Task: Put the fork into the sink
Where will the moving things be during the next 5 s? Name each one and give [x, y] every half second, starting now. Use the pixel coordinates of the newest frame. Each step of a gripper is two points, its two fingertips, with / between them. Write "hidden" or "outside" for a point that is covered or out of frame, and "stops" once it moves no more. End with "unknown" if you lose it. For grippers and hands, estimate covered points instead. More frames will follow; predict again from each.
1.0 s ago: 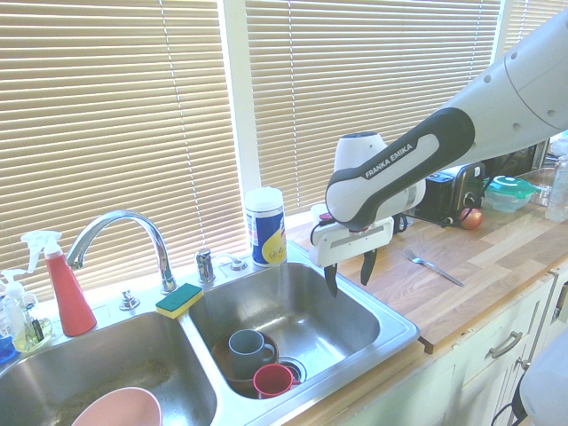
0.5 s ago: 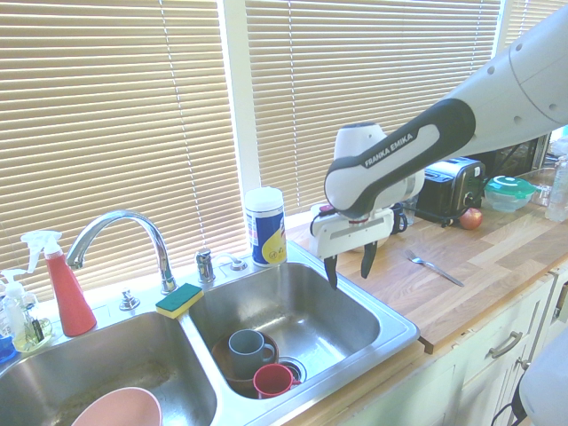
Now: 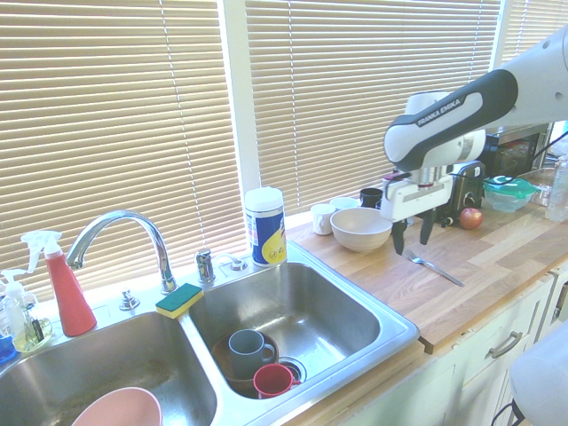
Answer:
silver metal fork: [433, 267] [433, 267] [433, 267] [433, 267] [433, 267] [433, 267] [431, 257] [420, 228] [342, 248] [297, 293] [297, 316]
Franka robot gripper: [399, 254]/[423, 244] [423, 264]/[446, 255] [423, 271]/[446, 263] [423, 268]/[440, 262] [429, 269]/[439, 266] [433, 269]/[436, 268] [430, 258]/[434, 258] [419, 229]/[422, 228] [339, 247]/[343, 246] [296, 292]/[299, 290] [296, 315]/[299, 313]

